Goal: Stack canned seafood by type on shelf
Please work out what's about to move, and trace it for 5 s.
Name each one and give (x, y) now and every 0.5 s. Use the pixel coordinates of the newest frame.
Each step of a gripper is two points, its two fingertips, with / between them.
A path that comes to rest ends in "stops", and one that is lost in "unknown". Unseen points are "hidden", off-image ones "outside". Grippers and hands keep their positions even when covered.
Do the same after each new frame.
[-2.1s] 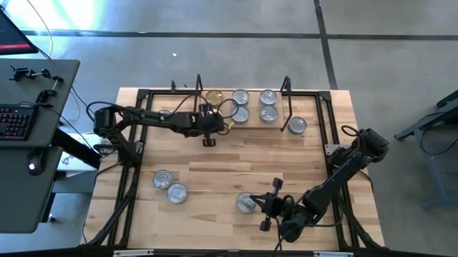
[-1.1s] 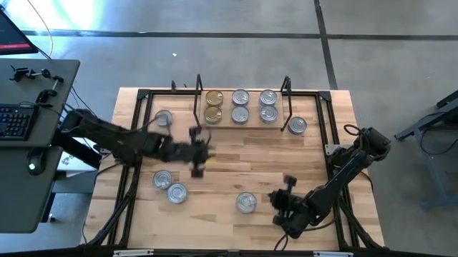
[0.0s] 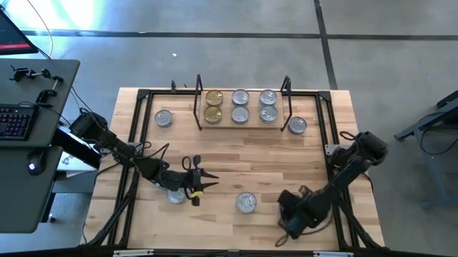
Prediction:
silver can with teal label: hidden hidden (257, 183) (259, 181) (257, 176) (249, 172) (243, 174) (245, 173) (243, 176) (242, 179) (241, 180)
robot's left gripper: (219, 178)/(219, 182) (219, 179)/(219, 183) (219, 180)/(219, 184) (219, 180)/(219, 184) (219, 178)/(219, 182) (229, 183)/(228, 187) (239, 176)/(236, 183) (238, 173)/(236, 181) (238, 177)/(234, 185) (237, 176)/(234, 184) (236, 180)/(235, 185)
robot's right gripper: (287, 209)/(289, 206) (262, 195)/(264, 192) (257, 197)/(258, 190) (260, 185)/(260, 185) (255, 185)/(255, 185) (246, 178)/(246, 178) (242, 181)/(242, 181) (240, 182)/(240, 182) (240, 181)/(240, 181) (240, 182)/(240, 182) (240, 186)/(240, 183)

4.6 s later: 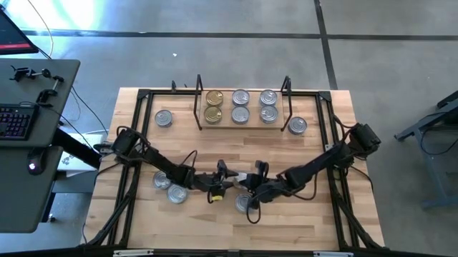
silver can with teal label: (242, 179) (241, 181) (239, 180) (240, 180) (244, 167) (252, 145) (261, 120) (269, 96) stops
robot's left gripper: (237, 177)/(234, 185) (236, 180)/(235, 185) (231, 176)/(231, 181) (235, 175)/(234, 182) (230, 169)/(229, 178) (224, 164)/(225, 172) (219, 153)/(221, 160) (219, 158)/(220, 165) (218, 163)/(219, 171) (218, 163)/(219, 171) (211, 167)/(211, 175)
robot's right gripper: (240, 183)/(240, 183) (240, 186)/(240, 181) (238, 185)/(239, 175) (237, 187)/(237, 177) (239, 178)/(240, 172) (254, 123)/(255, 117) (260, 99)/(261, 94) (265, 97)/(266, 93) (263, 103)/(265, 95) (248, 111)/(252, 103) (240, 176)/(242, 166)

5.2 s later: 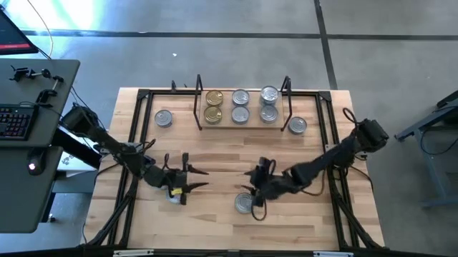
silver can with blue label: (163, 119) (163, 119) (163, 119) hidden hidden hidden (207, 148) (214, 143) (220, 139) (219, 145) (219, 152)
robot's left gripper: (209, 174)/(209, 182) (180, 149)/(183, 154) (165, 127)/(169, 131) (165, 119)/(172, 125) (168, 125)/(170, 127) (173, 146)/(173, 146) (201, 173)/(201, 173) (217, 169)/(217, 169) (218, 143)/(219, 147) (221, 153)/(221, 153) (221, 160)/(221, 165)
robot's right gripper: (242, 184)/(245, 174) (241, 167)/(246, 157) (240, 165)/(246, 156) (240, 165)/(245, 156) (240, 165)/(245, 156) (239, 171)/(244, 161) stops

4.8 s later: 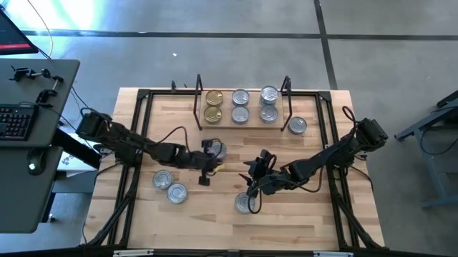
silver can with blue label: (218, 151) (220, 154) (223, 158) (224, 157) (225, 157) (224, 163) (224, 167) stops
robot's left gripper: (223, 162)/(222, 164) (219, 156)/(218, 162) (224, 167)/(224, 167) (226, 167)/(226, 169) (226, 163)/(226, 167) (224, 172)/(224, 172) (225, 172)/(225, 172) (227, 170)/(227, 170) (229, 170)/(228, 175) (230, 165)/(228, 174) (228, 165)/(226, 173)
robot's right gripper: (240, 174)/(244, 164) (239, 174)/(243, 164) (234, 187)/(234, 176) (233, 176)/(233, 166) (233, 185)/(233, 175) (235, 177)/(234, 168) (233, 173)/(231, 164) (229, 172)/(229, 165) (231, 174)/(232, 168) stops

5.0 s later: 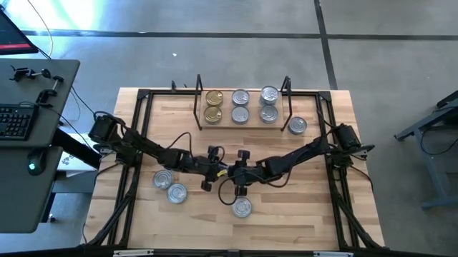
silver can with blue label: (225, 170) (224, 172) (222, 176) (219, 180) (229, 170) (243, 144) (242, 120) (242, 96) stops
robot's left gripper: (228, 165)/(226, 173) (227, 166)/(226, 171) (220, 173)/(218, 179) (218, 178)/(216, 185) (220, 168)/(219, 177) (218, 161)/(218, 171) stops
robot's right gripper: (230, 175)/(230, 170) (238, 174)/(241, 162) (235, 186)/(238, 174) (223, 190)/(225, 177) (226, 182)/(227, 176) (241, 145)/(244, 140) (238, 101)/(239, 96) (243, 101)/(243, 96) (241, 102)/(242, 94) (239, 102)/(241, 93) (232, 144)/(233, 133)

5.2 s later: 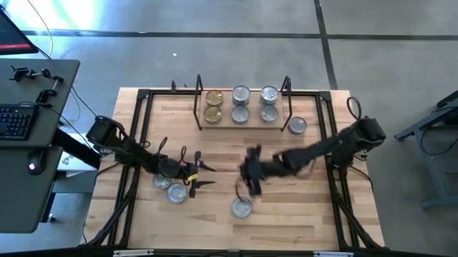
silver can: (242, 207) (242, 207) (231, 168) (231, 168) (231, 168) (231, 168) (232, 168) (229, 171) (228, 169) (223, 144) (218, 119)
robot's left gripper: (217, 172)/(216, 181) (228, 180)/(226, 189) (229, 180)/(226, 189) (229, 163)/(229, 172) (216, 154)/(217, 163) (225, 171)/(224, 180) (229, 174)/(228, 178) (228, 177)/(228, 177) (228, 175)/(228, 175) (229, 174)/(229, 174) (205, 161)/(205, 161)
robot's right gripper: (238, 177)/(238, 166) (239, 210)/(238, 203) (229, 165)/(230, 163) (241, 152)/(242, 151) (239, 174)/(240, 173) (239, 176)/(240, 174) (232, 190)/(233, 188) (240, 185)/(241, 178) (233, 179)/(233, 171) (228, 175)/(228, 170) (223, 149)/(224, 144)

